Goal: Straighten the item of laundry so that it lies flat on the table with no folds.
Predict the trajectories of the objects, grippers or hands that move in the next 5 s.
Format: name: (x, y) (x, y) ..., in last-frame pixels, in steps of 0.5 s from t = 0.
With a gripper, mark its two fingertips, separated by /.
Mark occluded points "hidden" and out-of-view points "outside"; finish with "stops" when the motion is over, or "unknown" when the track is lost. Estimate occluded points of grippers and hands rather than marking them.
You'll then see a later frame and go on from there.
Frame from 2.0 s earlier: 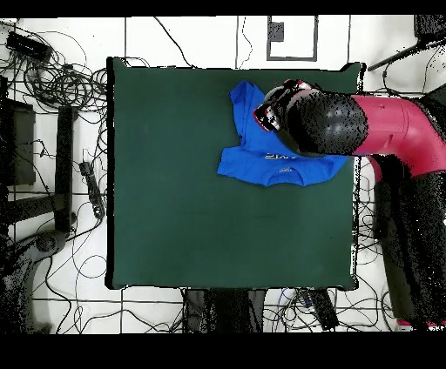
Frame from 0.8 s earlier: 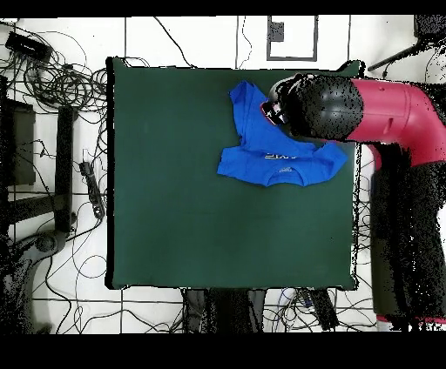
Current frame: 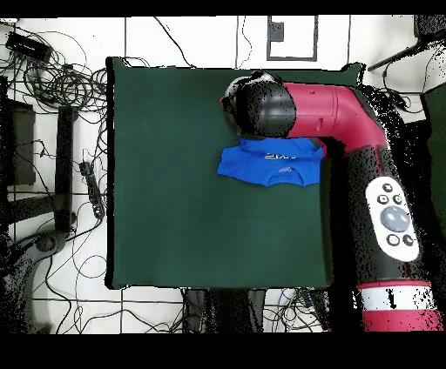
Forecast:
gripper: (241, 95)/(255, 84) (246, 103)/(259, 94) (247, 111)/(260, 103) (245, 118)/(257, 110) (242, 126)/(254, 118) (243, 130)/(256, 122) (250, 129)/(262, 121) (252, 134)/(264, 126) (246, 146)/(258, 138) (241, 151)/(252, 144) (235, 149)/(246, 141)

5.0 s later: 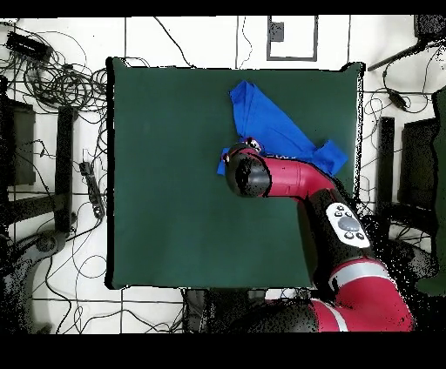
gripper: (235, 149)/(246, 141) (230, 155)/(241, 148) (230, 155)/(241, 148) (232, 154)/(243, 147) (240, 148)/(252, 140) (248, 144)/(260, 137) (248, 145)/(260, 138) (247, 146)/(259, 139) (242, 153)/(254, 146) (240, 156)/(251, 150) (240, 156)/(251, 150)

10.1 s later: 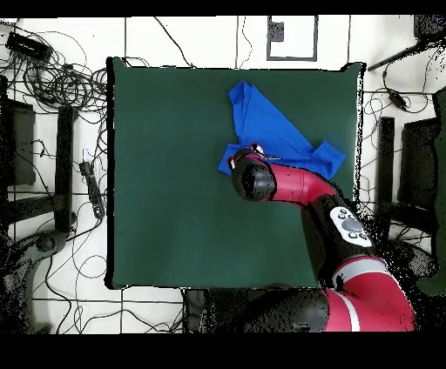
gripper: (244, 150)/(244, 150) (239, 153)/(249, 147) (238, 153)/(249, 147) (238, 153)/(250, 146) (239, 151)/(251, 145) (247, 146)/(247, 146) (247, 146)/(247, 146) (247, 146)/(247, 146) (250, 148)/(250, 148) (272, 150)/(272, 150) (289, 139)/(294, 137)

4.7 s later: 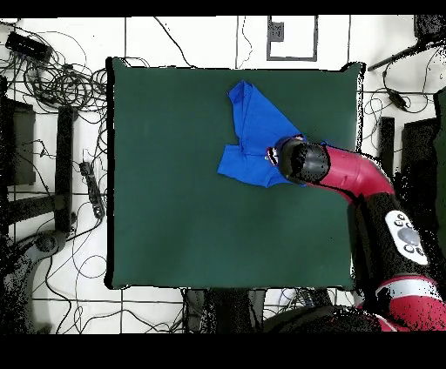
gripper: (283, 146)/(283, 146) (285, 139)/(298, 133) (282, 138)/(295, 133) (277, 139)/(290, 133) (264, 146)/(277, 139) (257, 149)/(270, 142) (257, 148)/(269, 141) (256, 146)/(268, 139) (255, 145)/(267, 139) (250, 148)/(262, 142) (239, 153)/(251, 146)

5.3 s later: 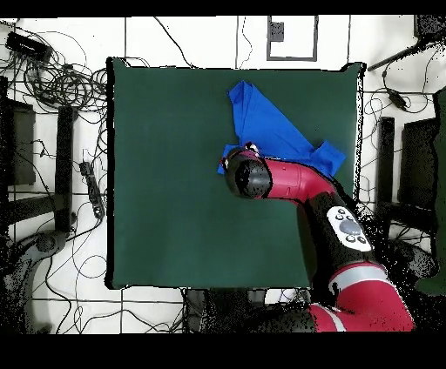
gripper: (233, 155)/(244, 148) (232, 156)/(244, 149) (234, 156)/(245, 149) (230, 163)/(241, 156) (229, 164)/(240, 158) (229, 164)/(240, 158) (230, 163)/(241, 157) (235, 157)/(246, 150) (239, 150)/(250, 143) (241, 146)/(253, 139) (241, 145)/(253, 138)

